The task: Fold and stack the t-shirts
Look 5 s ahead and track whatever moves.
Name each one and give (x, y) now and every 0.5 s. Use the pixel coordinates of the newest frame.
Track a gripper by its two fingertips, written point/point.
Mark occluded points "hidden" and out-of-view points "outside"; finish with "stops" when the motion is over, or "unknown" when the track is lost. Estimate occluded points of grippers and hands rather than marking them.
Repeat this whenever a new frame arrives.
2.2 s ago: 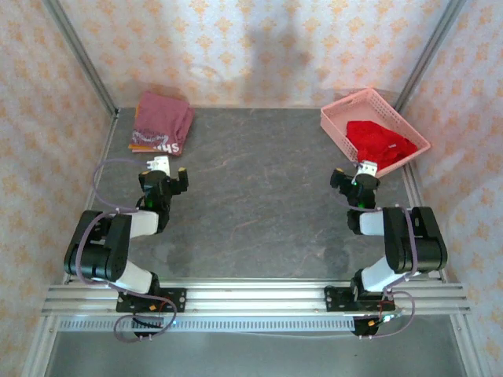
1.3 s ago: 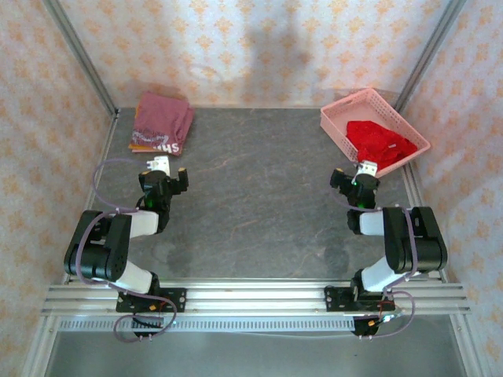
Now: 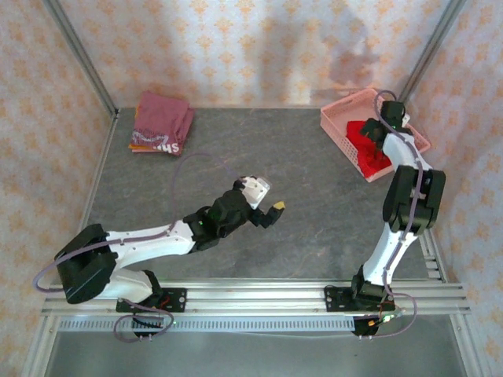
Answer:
red t-shirt: (376, 149) (376, 149) (376, 149) (335, 149) (273, 152) (266, 179) (266, 179) (266, 179) (262, 183) (255, 190) (256, 181)
robot's left gripper: (257, 182)/(280, 202) (272, 185)/(295, 207) (269, 183)/(292, 204) (256, 184)/(280, 205) (227, 180)/(254, 196) (199, 184)/(228, 185) (230, 183)/(246, 178) (253, 183)/(255, 182) (246, 182)/(246, 182) (234, 184)/(234, 184) (219, 175)/(219, 174)
robot's right gripper: (369, 131)/(392, 145) (371, 151)/(373, 152) (381, 124)/(382, 124) (347, 92)/(347, 92) (305, 99)/(319, 103) (304, 151)/(325, 157) (295, 175)/(317, 180) (299, 176)/(320, 183) (299, 168)/(316, 174) (289, 159)/(300, 164) (300, 156)/(301, 156)

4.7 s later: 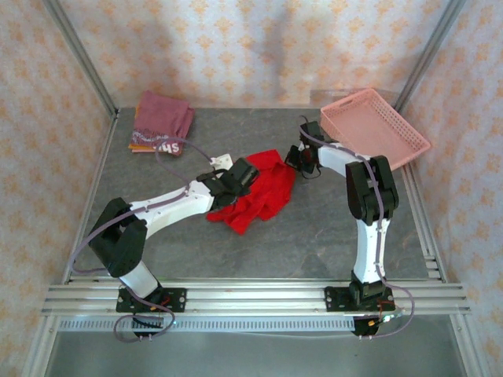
red t-shirt: (255, 190) (256, 174) (253, 171) (251, 154) (240, 179) (241, 187) (245, 191) stops
robot's left gripper: (233, 184)/(234, 184) (193, 164)/(194, 164) (164, 154)/(165, 154) (185, 142)/(185, 142) (184, 152)/(185, 152) (173, 160)/(200, 148) (161, 203)/(187, 188) (175, 218)/(193, 200) (176, 213)/(193, 195) (179, 205)/(199, 189) (221, 180)/(239, 177)
robot's right gripper: (290, 164)/(290, 164) (320, 134)/(320, 134) (343, 129)/(343, 129) (321, 118)/(321, 118) (300, 140)/(300, 140) (247, 166)/(247, 166) (285, 136)/(303, 140) (267, 189)/(290, 189) (241, 223)/(254, 219) (253, 219)/(253, 219) (273, 210)/(273, 210)

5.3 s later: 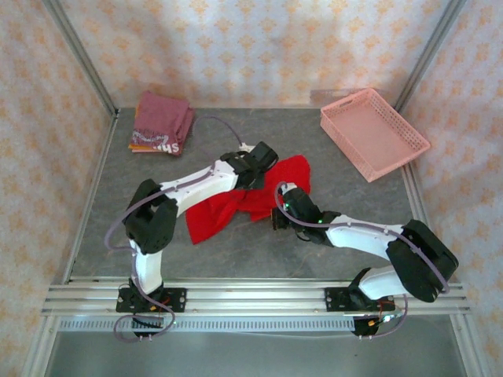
red t-shirt: (245, 195) (245, 195) (254, 189) (252, 181) (222, 185) (222, 185) (223, 185) (225, 182) (232, 170) (242, 150) (227, 118)
robot's left gripper: (241, 178)/(255, 179) (248, 182)/(255, 183) (243, 172)/(243, 172) (169, 145)/(169, 145) (162, 154)/(162, 153) (152, 161)/(153, 161) (152, 165)/(152, 165) (147, 166)/(147, 165) (129, 136)/(129, 136) (152, 102)/(152, 102) (113, 72)/(113, 71)
robot's right gripper: (275, 211)/(275, 211) (274, 211)/(274, 211) (283, 201)/(283, 201) (329, 171)/(329, 171) (288, 176)/(302, 178) (233, 216)/(243, 213) (228, 211)/(239, 209) (248, 190)/(248, 190) (305, 141)/(305, 141) (311, 98)/(311, 98) (314, 73)/(314, 73)

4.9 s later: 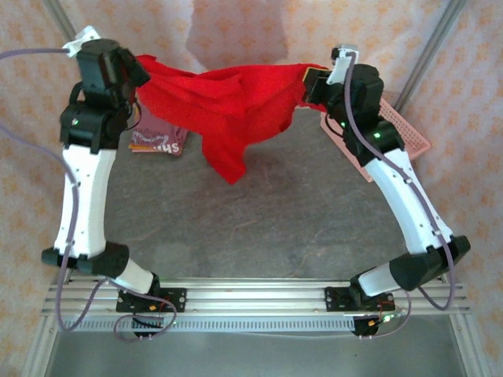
red t-shirt: (227, 105) (226, 170) (230, 188) (226, 190) (224, 190) (222, 191) (222, 191) (221, 191) (221, 192) (224, 182) (222, 184)
robot's left gripper: (123, 61)/(123, 61) (130, 163)/(131, 163) (137, 200)/(137, 200) (116, 210)/(136, 187) (181, 233)/(200, 218) (199, 253)/(210, 239) (205, 254)/(212, 244) (200, 250)/(200, 250) (175, 257)/(175, 257) (163, 250)/(164, 250) (161, 248)/(161, 248)
robot's right gripper: (309, 70)/(309, 70) (297, 162)/(297, 162) (279, 206)/(279, 206) (284, 193)/(299, 195) (295, 194)/(311, 198) (294, 193)/(310, 198) (293, 194)/(309, 199) (301, 194)/(314, 200) (301, 185)/(301, 185) (303, 158)/(307, 160) (293, 182)/(307, 186)

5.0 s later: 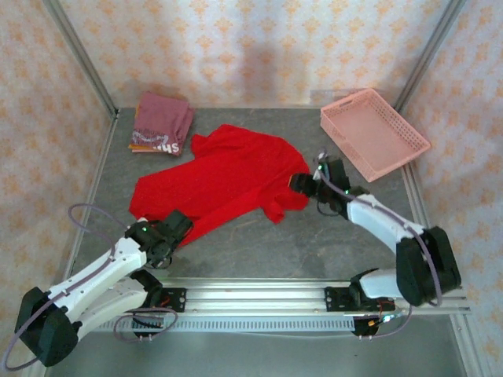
red t-shirt: (222, 184) (221, 184) (221, 184) (226, 180) (262, 169) (270, 129) (259, 75) (260, 123) (254, 172) (252, 177) (249, 181)
robot's left gripper: (161, 248)/(161, 248) (161, 246)/(161, 246) (161, 246)/(161, 246) (160, 216)/(161, 216) (147, 137)/(147, 136) (166, 104)/(166, 103) (143, 46)/(143, 45) (142, 149)/(142, 149) (155, 217)/(155, 217) (138, 228)/(155, 210) (150, 215)/(173, 197)
robot's right gripper: (294, 181)/(308, 185) (285, 199)/(296, 207) (282, 189)/(289, 197) (307, 168)/(307, 168) (347, 117)/(347, 117) (328, 92)/(328, 93) (343, 18)/(343, 18) (331, 141)/(331, 141) (310, 215)/(310, 215) (309, 211)/(322, 219) (309, 223)/(322, 229)

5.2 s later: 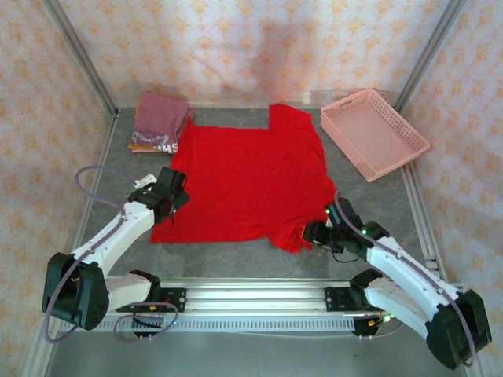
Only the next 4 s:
red t-shirt: (248, 182) (249, 183) (252, 186) (252, 187) (252, 186) (257, 179) stops
robot's left gripper: (152, 214)/(176, 196) (154, 213)/(178, 195) (153, 213)/(177, 196) (173, 197)/(196, 185) (188, 187)/(203, 179) (197, 173)/(212, 165) (191, 175)/(211, 165) (160, 203)/(178, 188) (159, 223)/(168, 209)
robot's right gripper: (306, 234)/(319, 240) (311, 236)/(311, 236) (316, 251)/(320, 253) (319, 214)/(331, 221) (318, 185)/(324, 188) (326, 171)/(332, 174) (325, 164)/(337, 171) (315, 200)/(332, 204) (314, 213)/(330, 217)

